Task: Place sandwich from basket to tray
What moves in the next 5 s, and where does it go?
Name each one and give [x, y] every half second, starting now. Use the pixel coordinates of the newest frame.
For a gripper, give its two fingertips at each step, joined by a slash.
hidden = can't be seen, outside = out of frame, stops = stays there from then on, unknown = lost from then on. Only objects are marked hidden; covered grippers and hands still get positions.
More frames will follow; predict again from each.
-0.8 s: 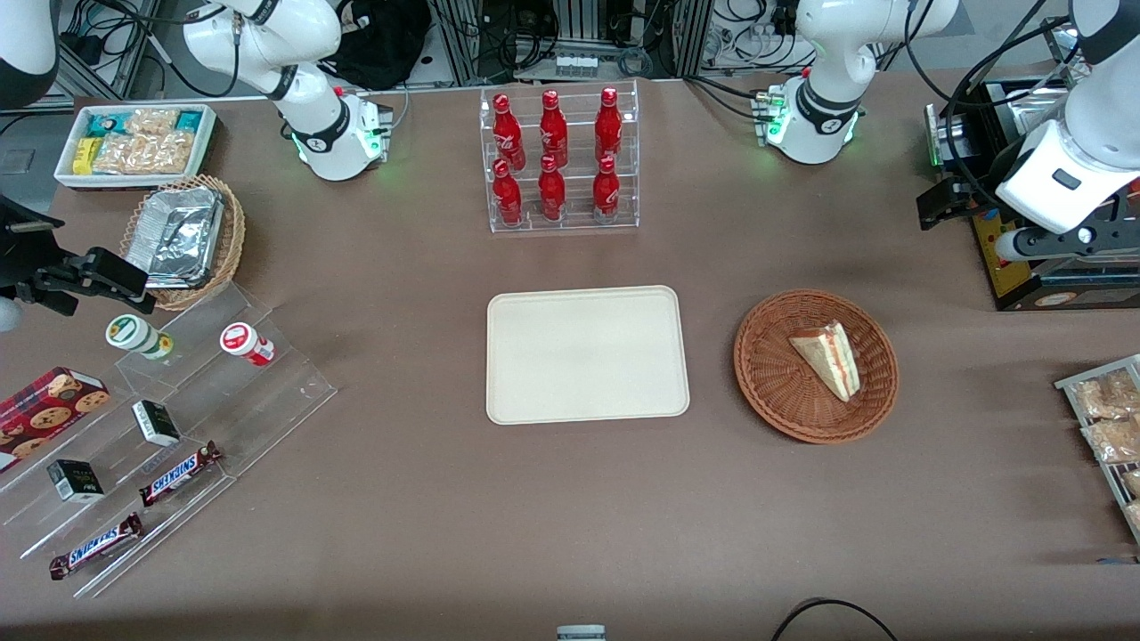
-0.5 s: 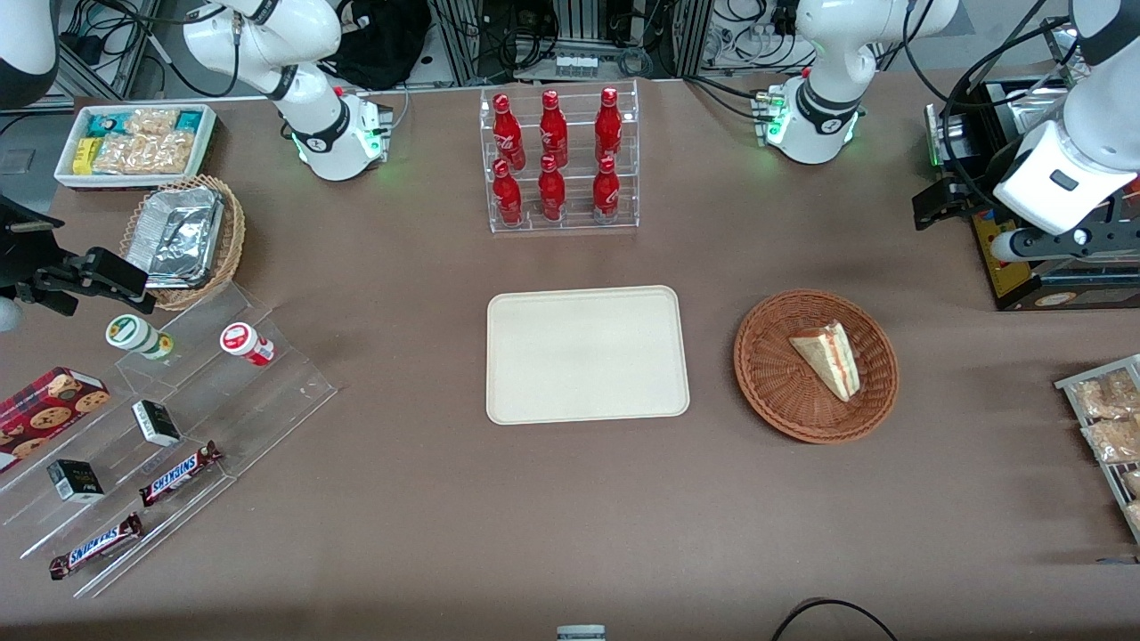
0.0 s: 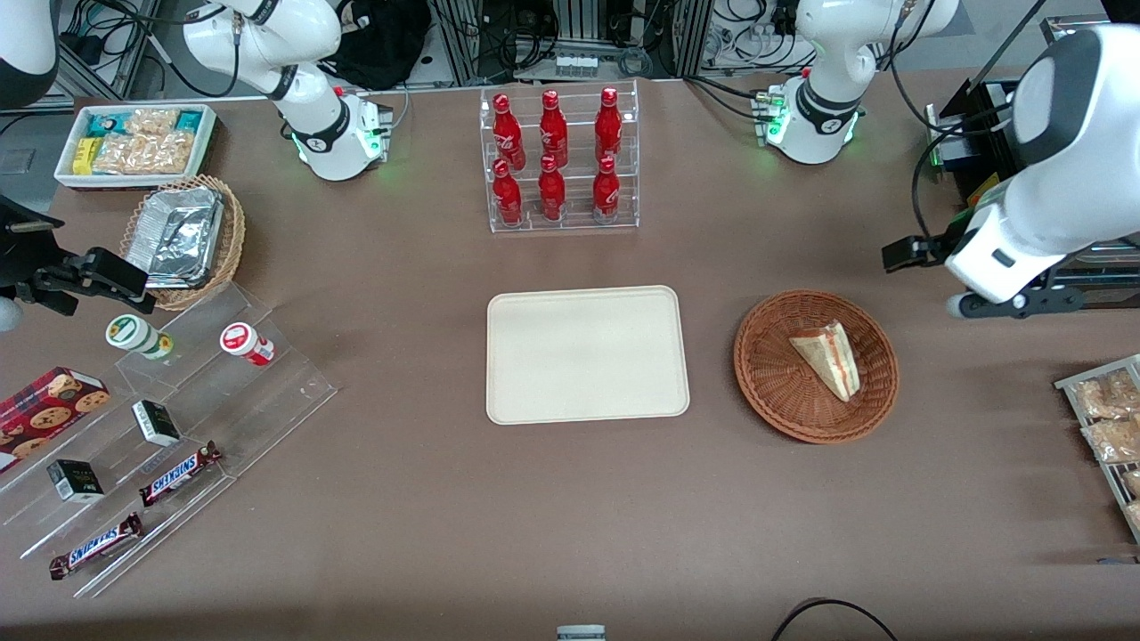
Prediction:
triangular sandwich: [828, 358] [828, 358] [828, 358] [828, 358] [828, 358] [828, 358] [828, 355] [800, 348] [733, 351] [663, 355] [603, 358]
gripper: [892, 265]/[957, 260] [858, 303]/[915, 298] [837, 324]/[888, 315] [831, 345]/[870, 319] [820, 351]/[852, 318] [813, 353]/[841, 324] [824, 339]/[834, 330] [797, 328]/[804, 324] [723, 321]/[730, 318] [646, 321]/[654, 319] [597, 332]/[605, 331]

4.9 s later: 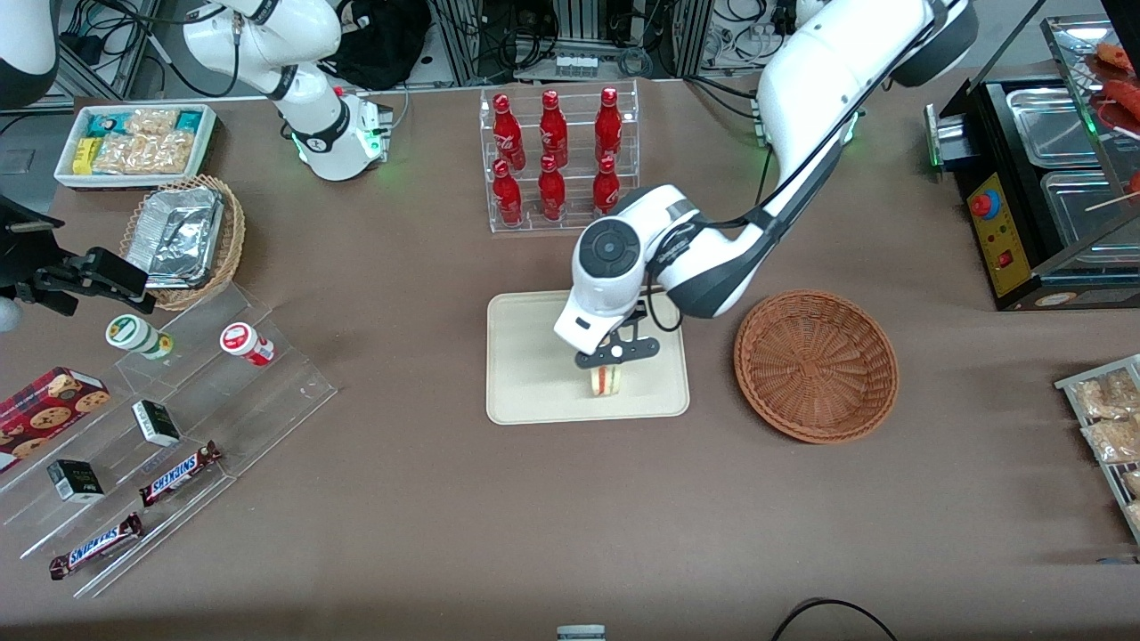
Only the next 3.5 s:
gripper: [602, 332]/[609, 330] [585, 334]/[592, 332] [581, 331]/[592, 328] [561, 337]/[607, 324] [615, 331]/[669, 312] [713, 335]/[771, 316] [761, 316]/[821, 300] [828, 276]/[893, 266]

